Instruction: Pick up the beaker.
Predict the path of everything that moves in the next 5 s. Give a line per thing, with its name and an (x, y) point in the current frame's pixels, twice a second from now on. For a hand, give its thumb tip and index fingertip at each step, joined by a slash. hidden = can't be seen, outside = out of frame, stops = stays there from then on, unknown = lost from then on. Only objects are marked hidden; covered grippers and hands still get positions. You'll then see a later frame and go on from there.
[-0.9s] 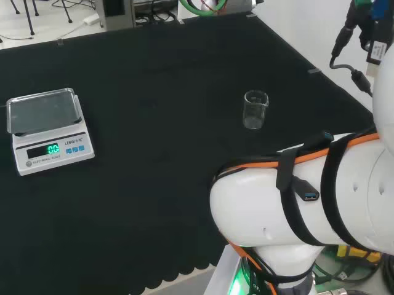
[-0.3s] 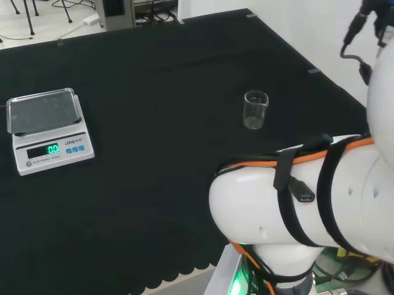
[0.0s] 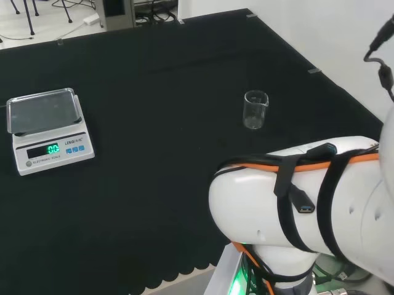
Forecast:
robot hand: outside outside (228, 26)/(261, 2) (223, 70)/(255, 31) (225, 98)/(256, 57) (230, 115)/(259, 76) (232, 106)/(259, 69) (233, 91)/(260, 56) (233, 97)/(261, 63) (238, 106)/(266, 75) (237, 109)/(266, 79)

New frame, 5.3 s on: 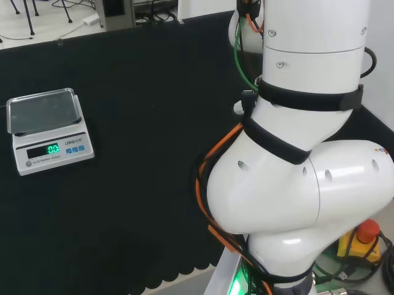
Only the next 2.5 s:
robot hand: (236, 109)/(264, 80) (241, 117)/(264, 95) (237, 118)/(258, 97) (232, 109)/(254, 89) (215, 94)/(237, 74) (201, 82)/(223, 63)

